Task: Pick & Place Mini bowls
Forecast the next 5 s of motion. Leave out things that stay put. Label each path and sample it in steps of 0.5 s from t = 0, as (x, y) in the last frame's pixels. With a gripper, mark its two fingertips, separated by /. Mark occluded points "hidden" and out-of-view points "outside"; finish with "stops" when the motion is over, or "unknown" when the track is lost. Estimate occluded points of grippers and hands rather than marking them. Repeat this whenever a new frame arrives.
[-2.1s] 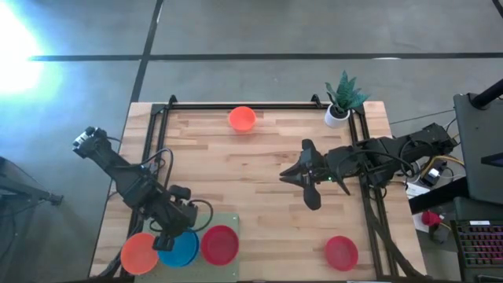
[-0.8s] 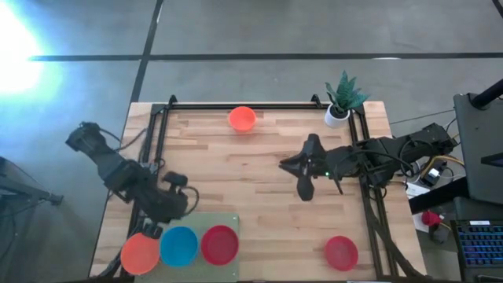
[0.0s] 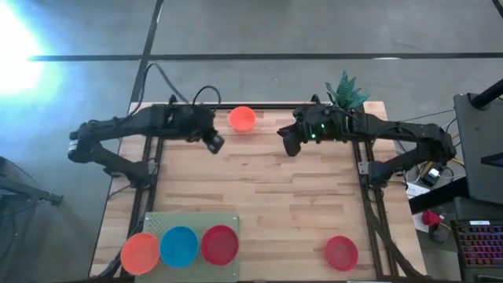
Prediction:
orange mini bowl: (242, 119) (242, 119) (242, 119) (242, 119) (242, 119) (243, 119) (243, 119) (243, 119) (241, 123) (223, 126) (189, 146)
robot's left gripper: (213, 128)/(217, 132) (224, 123)/(228, 125) (234, 130)/(239, 130) (233, 133)/(237, 131) (230, 126)/(234, 125) (233, 125)/(236, 123) (233, 126)/(236, 125) (234, 127)/(235, 126) (235, 124)/(235, 124) (222, 119)/(222, 119) (179, 140)/(179, 140)
robot's right gripper: (277, 133)/(279, 132) (282, 122)/(284, 121) stops

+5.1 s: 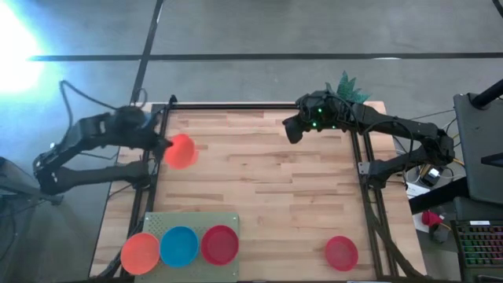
orange mini bowl: (180, 152) (160, 170) (152, 183) (159, 181) (158, 190) (156, 203) (154, 216) (144, 236) (138, 247) (138, 250) (139, 251)
robot's left gripper: (174, 143)/(174, 143) (163, 157)/(163, 157) (158, 169)/(158, 169) (164, 167)/(164, 167) (178, 166)/(178, 166) (179, 173)/(179, 173) (162, 199)/(162, 199) (150, 216)/(150, 216) (144, 229)/(144, 229) (144, 233)/(144, 234) (145, 231)/(144, 236)
robot's right gripper: (282, 123)/(284, 122) (281, 127)/(282, 126) (280, 129)/(281, 128) (280, 129)/(281, 128) (280, 130)/(281, 128) (280, 130)/(281, 128) (280, 130)/(281, 128) (279, 140)/(279, 138) stops

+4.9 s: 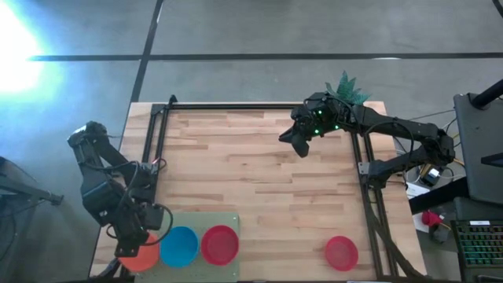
robot's left gripper: (145, 231)/(144, 235) (143, 230)/(141, 236) (141, 226)/(139, 231) (143, 233)/(142, 233) (145, 237)/(145, 237) (147, 236)/(146, 236) (176, 190)/(176, 190) (177, 160)/(177, 160) (177, 153)/(177, 153) stops
robot's right gripper: (279, 140)/(279, 138) (277, 137)/(277, 135) (276, 136)/(277, 135) (276, 137)/(276, 135) (276, 137)/(276, 135) (277, 137)/(277, 136) (293, 167)/(293, 166) (309, 203)/(311, 202) (322, 227)/(324, 227) (322, 249)/(324, 248) (325, 256)/(328, 256)

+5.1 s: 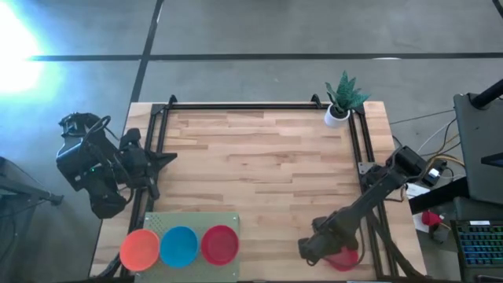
red mini bowl: (341, 253) (341, 253) (330, 236) (318, 220) (296, 191) (275, 165) (269, 166) (264, 166) stops
robot's left gripper: (178, 155)/(178, 155) (178, 156)/(178, 156) (178, 155)/(178, 155) (178, 155)/(178, 155) (178, 156)/(178, 156) (178, 155)/(178, 155) (177, 154)/(177, 154) (177, 153)/(177, 153) (178, 152)/(178, 152) (184, 141)/(184, 141) (210, 137)/(210, 137)
robot's right gripper: (324, 257)/(327, 257) (322, 258)/(325, 257) (322, 258)/(322, 258) (313, 235)/(313, 235) (285, 195)/(285, 195) (271, 177)/(271, 177) (270, 180)/(270, 180) (264, 179)/(264, 178) (258, 177)/(258, 172) (258, 160)/(259, 155) (272, 141)/(273, 137)

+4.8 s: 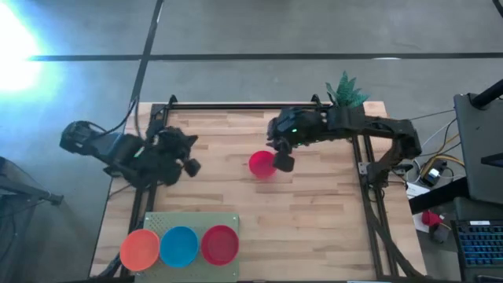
red mini bowl: (263, 165) (263, 165) (263, 165) (263, 165) (263, 165) (263, 165) (263, 166) (247, 165) (229, 169) (213, 201) (211, 225)
robot's left gripper: (197, 136)/(197, 136) (225, 138)/(225, 138) (239, 144)/(239, 144) (247, 148)/(249, 150) (249, 152)/(252, 154) (250, 155)/(253, 157) (252, 161)/(254, 162) (248, 157)/(248, 157) (225, 157)/(225, 157) (217, 184)/(217, 184) (218, 211)/(218, 211)
robot's right gripper: (266, 146)/(267, 142) (279, 137)/(279, 133) (283, 135)/(283, 132) stops

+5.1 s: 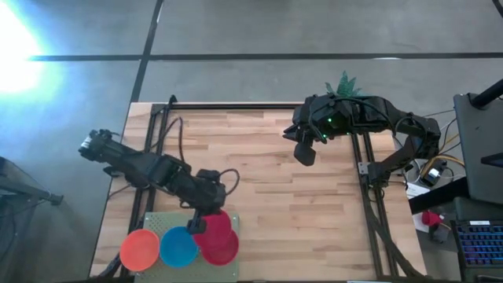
red mini bowl: (211, 229) (220, 238) stops
robot's left gripper: (219, 213)/(219, 213) (227, 221)/(227, 221) (224, 225)/(224, 225) (224, 223)/(223, 227) (223, 222)/(221, 229) (222, 211)/(221, 214) (203, 170)/(203, 170) (176, 144)/(176, 144) (156, 134)/(156, 134) (142, 129)/(142, 129) (131, 123)/(131, 123)
robot's right gripper: (284, 136)/(284, 134) (284, 136)/(284, 134) (284, 137)/(284, 134) (284, 137)/(284, 134) (284, 137)/(284, 134) (287, 137)/(287, 134) (307, 135)/(307, 132) (325, 136)/(325, 136) (347, 136)/(347, 136) (363, 137)/(363, 137) (377, 136)/(377, 136)

